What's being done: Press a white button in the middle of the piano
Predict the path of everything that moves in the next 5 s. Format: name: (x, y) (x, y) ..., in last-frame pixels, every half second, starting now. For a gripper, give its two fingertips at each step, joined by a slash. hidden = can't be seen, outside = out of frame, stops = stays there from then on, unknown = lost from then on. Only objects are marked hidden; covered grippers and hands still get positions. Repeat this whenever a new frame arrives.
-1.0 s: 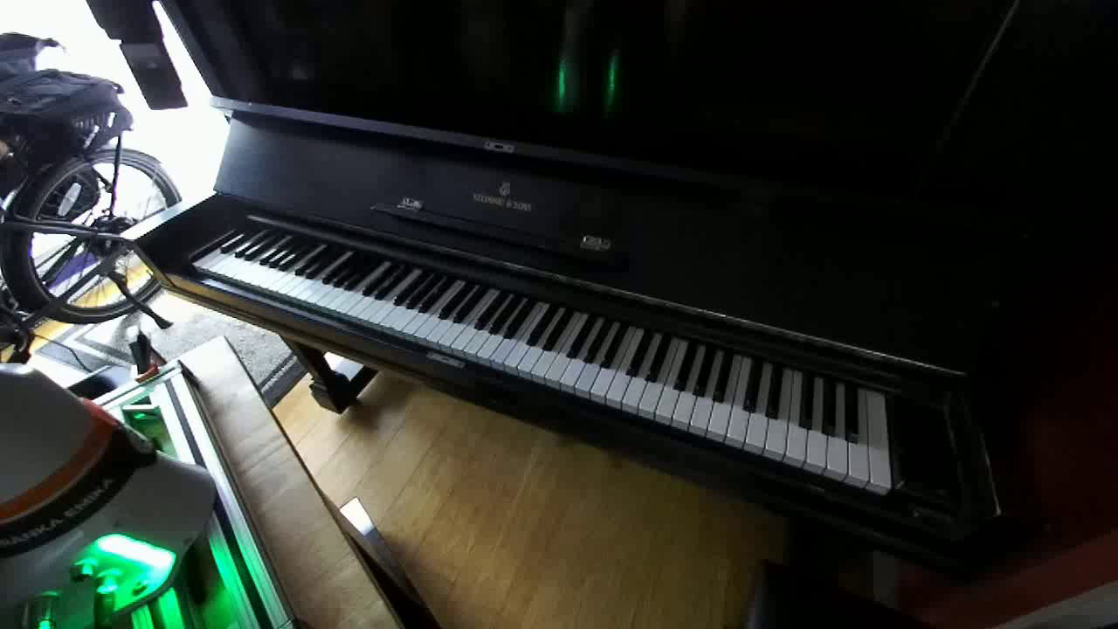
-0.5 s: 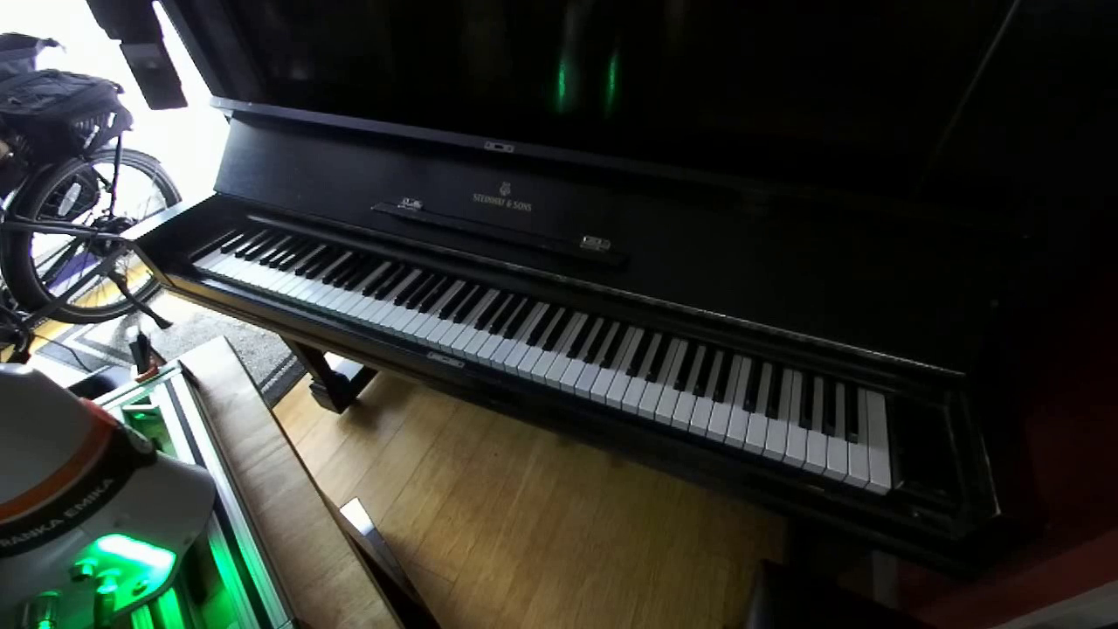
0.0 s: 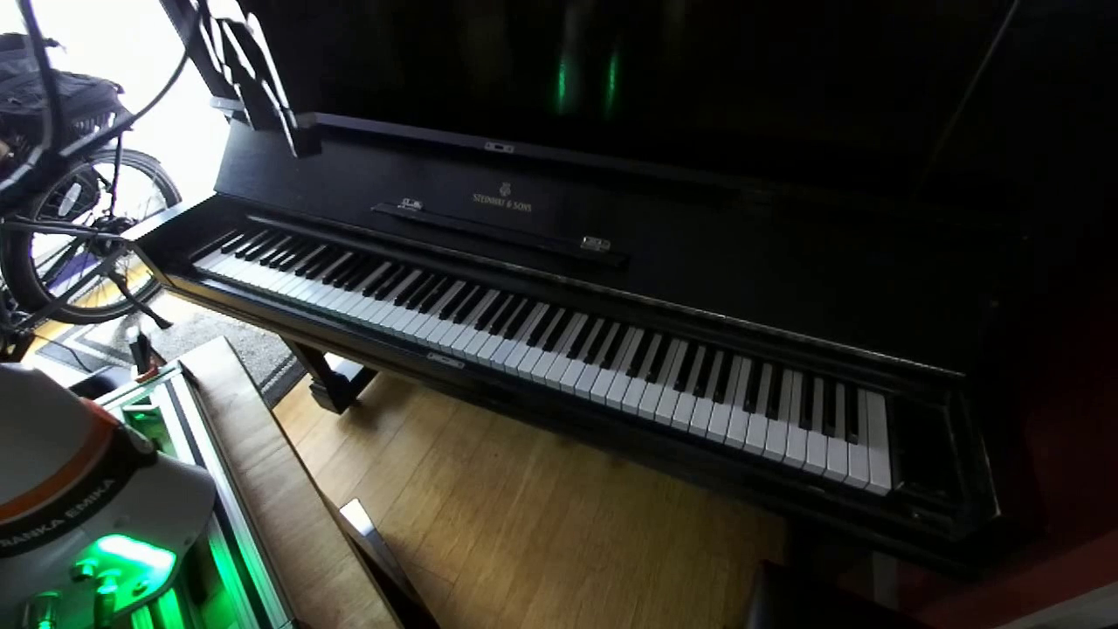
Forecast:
gripper: (311, 156)/(271, 132) (391, 217)/(337, 194) (409, 248)/(354, 222) (421, 252)/(366, 229) (478, 292)/(426, 272) (494, 332)/(465, 321) (494, 344)/(492, 344) (496, 342)/(496, 342) (501, 348)/(501, 348) (504, 357)/(504, 357) (510, 360)/(510, 360)

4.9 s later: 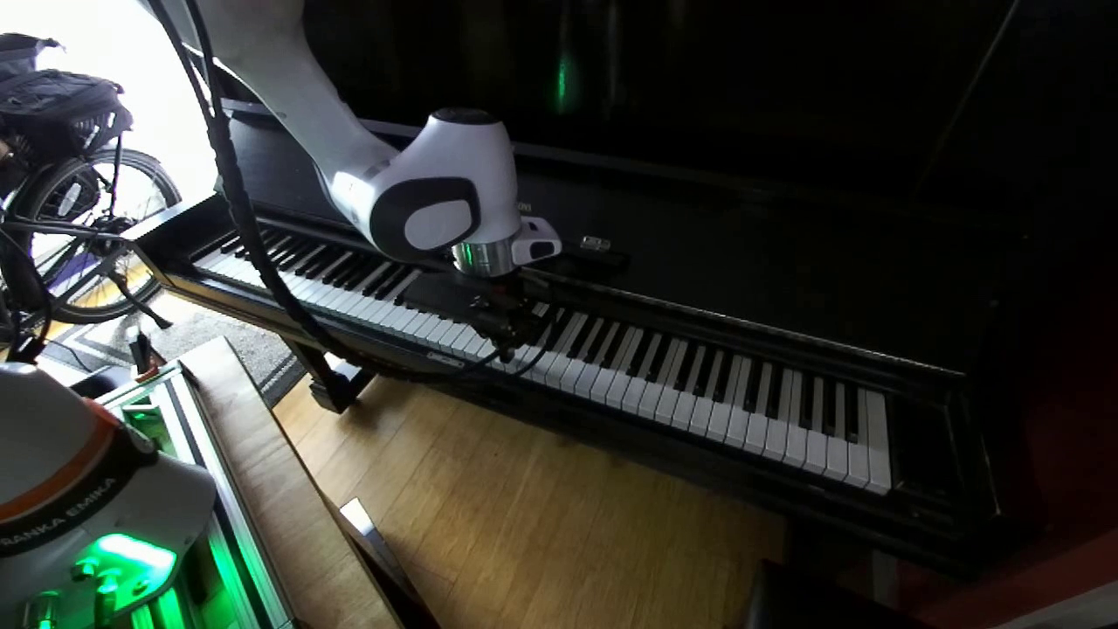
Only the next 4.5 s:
gripper: (509, 360)/(508, 360) (511, 362)/(510, 362) (511, 366)/(510, 366) (511, 369)/(510, 369) (511, 369)/(511, 369) (519, 360)/(519, 360) (538, 345)/(521, 341) (558, 333)/(512, 325) (565, 322)/(511, 315) (564, 310)/(509, 304)

